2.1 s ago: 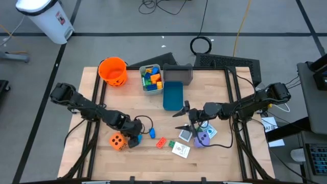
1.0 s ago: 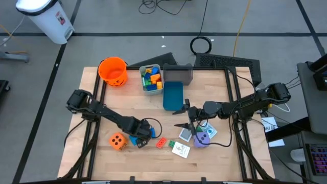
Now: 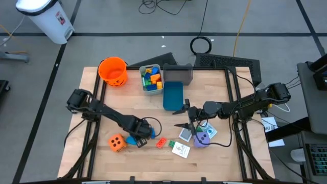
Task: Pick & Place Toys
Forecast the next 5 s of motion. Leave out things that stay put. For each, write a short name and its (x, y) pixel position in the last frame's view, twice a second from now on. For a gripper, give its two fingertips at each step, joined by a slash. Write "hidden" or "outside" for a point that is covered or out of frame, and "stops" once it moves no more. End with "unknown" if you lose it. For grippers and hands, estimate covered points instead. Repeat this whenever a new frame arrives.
blue toy block: (132, 140) (132, 140) hidden hidden (135, 135) (135, 135) (134, 134) (134, 129) (139, 115) (145, 99) (152, 84)
robot's left gripper: (135, 134)/(137, 138) (137, 130)/(141, 138) (135, 137)/(134, 146) (133, 139)/(132, 147) (138, 129)/(138, 137) (135, 127)/(136, 135) (132, 129)/(134, 136) (129, 124)/(132, 131) (131, 123)/(131, 123) (138, 107)/(138, 107) (150, 78)/(150, 78)

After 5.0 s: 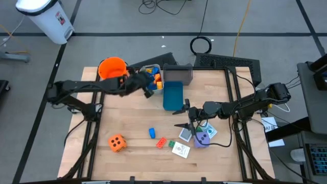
robot's left gripper: (150, 78)/(150, 78) (156, 79)/(157, 80) (158, 82)/(158, 83) (157, 82)/(159, 84) (149, 76)/(154, 83) (152, 99)/(155, 107) (150, 123)/(151, 132) (152, 122)/(153, 128) (151, 126)/(152, 131) (150, 131)/(150, 135) (151, 132)/(151, 135)

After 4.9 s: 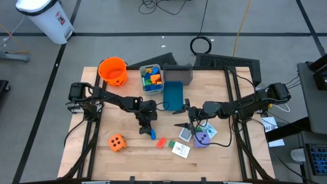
blue rounded toy block: (153, 134) (153, 137) (153, 138) (153, 138) (153, 138) (153, 138) (153, 138) (153, 139) (153, 141) (153, 142) (154, 139)
robot's left gripper: (151, 132)/(151, 135) (151, 134)/(151, 136) (152, 133)/(152, 133) (152, 132)/(152, 135) (153, 131)/(152, 136) (151, 134)/(151, 139) (153, 131)/(153, 135) (153, 136)/(153, 140) (153, 138)/(152, 143) (153, 140)/(152, 142) (153, 140)/(153, 140)

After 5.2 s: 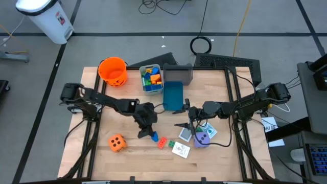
blue rounded toy block: (155, 136) (155, 98) (151, 88) (147, 79) (144, 71) stops
robot's left gripper: (154, 136)/(154, 136) (153, 100)/(153, 100) (146, 75)/(146, 75) (143, 71)/(143, 71) (144, 73)/(144, 73) (144, 72)/(149, 74) (151, 84)/(154, 89) (150, 89)/(152, 96) (150, 89)/(153, 97) (150, 91)/(153, 98) (150, 92)/(153, 100)
robot's right gripper: (173, 124)/(172, 113) (173, 122)/(172, 112) (173, 123)/(172, 112) (173, 123)/(172, 112) (173, 123)/(172, 112) (173, 123)/(172, 112) (173, 124)/(172, 113) (171, 136)/(172, 124) (168, 149)/(168, 138) (169, 150)/(170, 140) (169, 149)/(169, 144)

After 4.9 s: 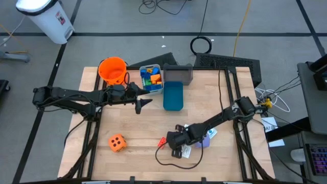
green toy brick: hidden (173, 128) (177, 104) (176, 93) (176, 93) (175, 92) (175, 90) (175, 89) (165, 80) (149, 74) hidden
robot's left gripper: (150, 92)/(153, 100) (153, 95)/(155, 103) (161, 100)/(163, 109) (164, 90)/(166, 98) (172, 86)/(174, 92) (173, 84)/(176, 90) (177, 87)/(180, 93) (178, 89)/(179, 91) (167, 78)/(169, 81) (150, 73)/(152, 75) (150, 79)/(153, 81)
robot's right gripper: (170, 149)/(170, 144) (171, 130)/(172, 125) (175, 106)/(176, 102) (173, 94)/(174, 90) (174, 93)/(176, 88) (174, 89)/(176, 84) (173, 90)/(175, 85) (173, 91)/(175, 86) (172, 95)/(176, 85) stops

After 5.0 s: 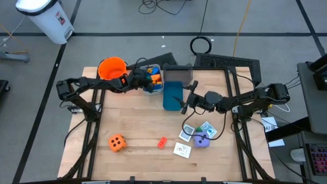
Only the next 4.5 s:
red toy brick: (162, 143) (162, 143) (162, 143) (162, 143) hidden hidden hidden (156, 101) (155, 81) (155, 73)
robot's left gripper: (150, 79)/(153, 81) (150, 80)/(155, 83) (159, 104)/(160, 111) (158, 132)/(159, 142) (162, 136)/(166, 144) (158, 134)/(163, 142) (156, 133)/(157, 137) (155, 111)/(158, 116) (147, 70)/(151, 73) (153, 73)/(157, 75)
robot's right gripper: (172, 94)/(176, 85) (172, 94)/(176, 85) (172, 94)/(176, 85) (172, 96)/(176, 87) (172, 108)/(175, 98) stops

